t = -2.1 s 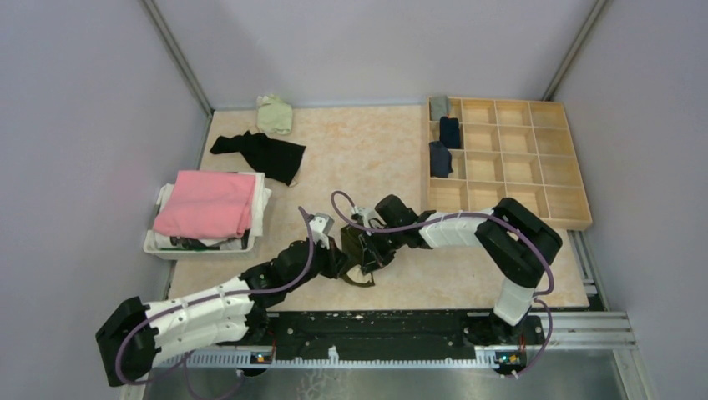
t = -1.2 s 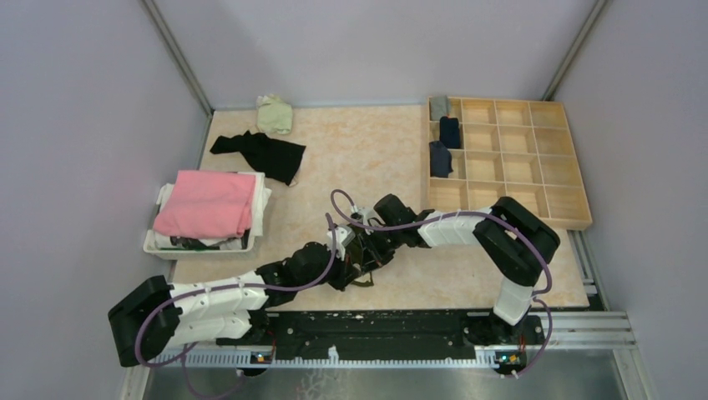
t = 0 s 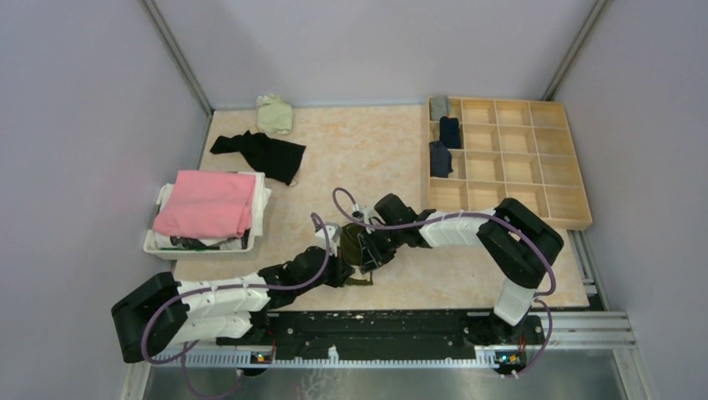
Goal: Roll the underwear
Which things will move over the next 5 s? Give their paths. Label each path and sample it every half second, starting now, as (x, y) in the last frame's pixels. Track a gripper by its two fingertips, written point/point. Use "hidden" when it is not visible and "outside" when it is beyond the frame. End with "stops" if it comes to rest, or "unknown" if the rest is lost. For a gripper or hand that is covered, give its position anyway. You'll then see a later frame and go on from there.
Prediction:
robot's left gripper: (352, 270)/(352, 270) (352, 269)/(352, 269) (352, 268)/(352, 268) (353, 269)/(353, 269) (353, 268)/(353, 268) (354, 268)/(354, 268) (354, 268)/(354, 268) (353, 270)/(353, 270) (341, 271)/(344, 272) (337, 273)/(340, 273) (338, 267)/(341, 268)
robot's right gripper: (362, 271)/(365, 269) (369, 254)/(376, 250) (390, 224)/(405, 214) (369, 273)/(373, 251) (365, 297)/(361, 277) (363, 287)/(360, 271) (364, 279)/(363, 271) (363, 280)/(362, 277) (360, 291)/(360, 288) stops

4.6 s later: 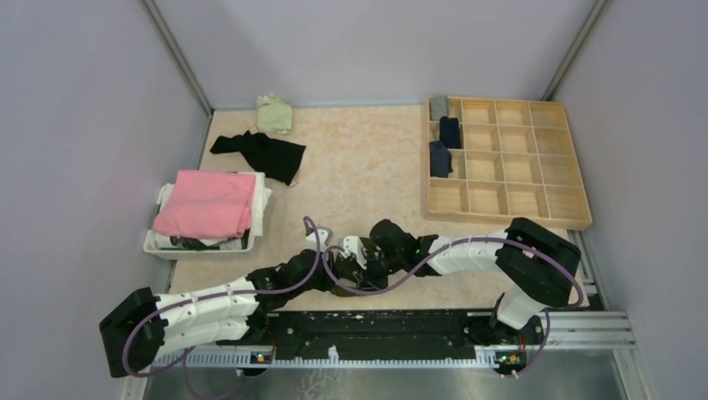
robot's left gripper: (336, 272)/(339, 273) (338, 260)/(341, 261) (333, 256)/(336, 256) (337, 261)/(339, 262) (349, 271)/(350, 271) (354, 274)/(354, 274) (349, 265)/(350, 265) (347, 263)/(347, 263) (346, 261)/(346, 261) (349, 261)/(349, 261) (355, 258)/(355, 258)
robot's right gripper: (356, 292)/(357, 289) (357, 291)/(357, 289) (358, 285)/(359, 283) (360, 276)/(361, 276) (360, 273)/(361, 273) (360, 273)/(361, 273) (360, 271)/(361, 271) (359, 269)/(364, 267) (364, 248)/(371, 244) (376, 238)/(383, 230) (359, 273)/(361, 257)

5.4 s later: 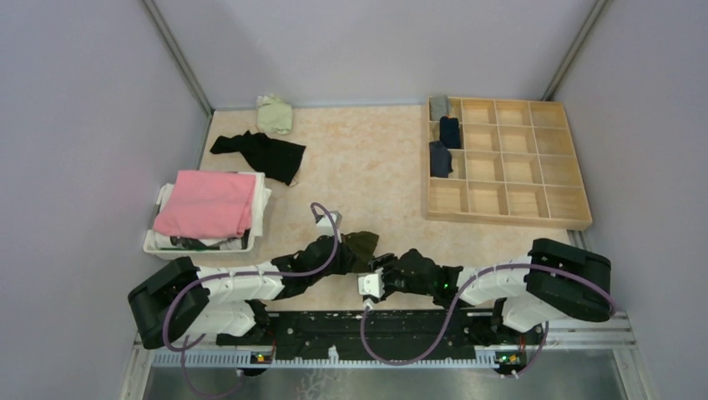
olive green underwear: (357, 251) (357, 251) (357, 251) (356, 253) (354, 259) (352, 265) (354, 263) (356, 263) (359, 263) stops
robot's left gripper: (355, 258)/(355, 258) (355, 257)/(355, 257) (356, 258)/(356, 258) (347, 258)/(352, 258) (319, 255)/(331, 254) (327, 252)/(337, 253) (344, 256)/(350, 259) (349, 257)/(354, 260) (353, 258)/(357, 260) (354, 255)/(358, 257) (360, 254)/(363, 255)

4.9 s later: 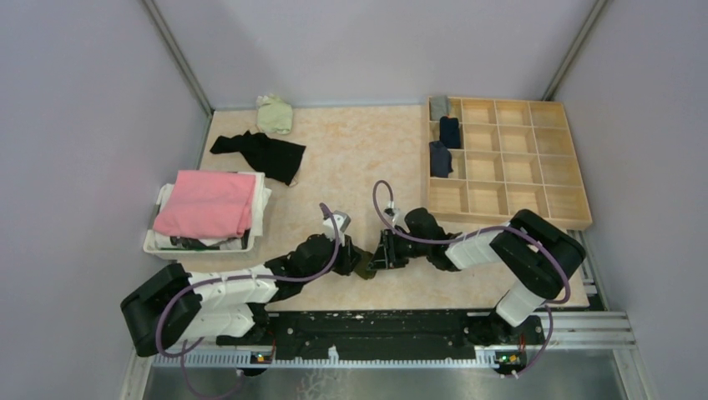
olive green underwear: (363, 263) (365, 262) (367, 263) (368, 263) (368, 263) (368, 261) (373, 241) (424, 189) (445, 185) (445, 191) (443, 193)
robot's left gripper: (359, 254)/(362, 256) (361, 252)/(364, 253) (362, 252)/(365, 253) (363, 252)/(365, 252) (363, 252)/(365, 252) (362, 252)/(364, 253) (351, 220)/(365, 223) (324, 249)/(345, 250) stops
robot's right gripper: (367, 267)/(371, 266) (372, 262)/(384, 259) (374, 252)/(389, 245) (367, 258)/(380, 252) (365, 261)/(373, 258) (369, 260)/(369, 260) (376, 249)/(377, 249) (436, 176)/(437, 176) (454, 197)/(455, 197) (448, 192)/(449, 192) (446, 200)/(446, 201)

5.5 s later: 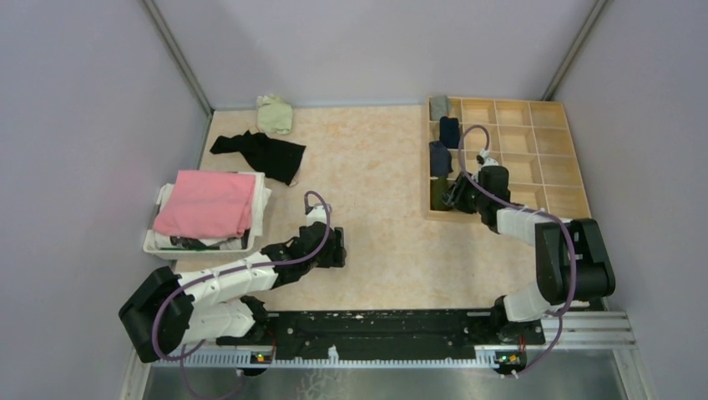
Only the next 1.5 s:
robot's left gripper: (323, 252)/(344, 253) (321, 251)/(349, 252) (312, 228)/(341, 230) (287, 216)/(318, 216)
robot's right gripper: (442, 197)/(451, 200) (448, 181)/(475, 188) (481, 190)/(515, 195) (494, 202)/(531, 205)

